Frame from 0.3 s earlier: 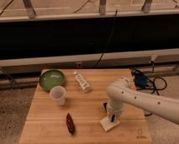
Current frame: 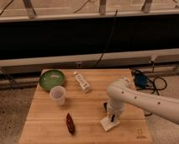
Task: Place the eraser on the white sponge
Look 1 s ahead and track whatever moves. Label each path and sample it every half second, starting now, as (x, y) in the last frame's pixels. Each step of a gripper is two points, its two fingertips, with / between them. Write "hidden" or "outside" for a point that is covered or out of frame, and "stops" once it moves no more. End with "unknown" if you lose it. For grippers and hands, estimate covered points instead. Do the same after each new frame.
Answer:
robot's right gripper: (115, 122)/(109, 121) (118, 122)/(107, 120) (119, 122)/(106, 120)

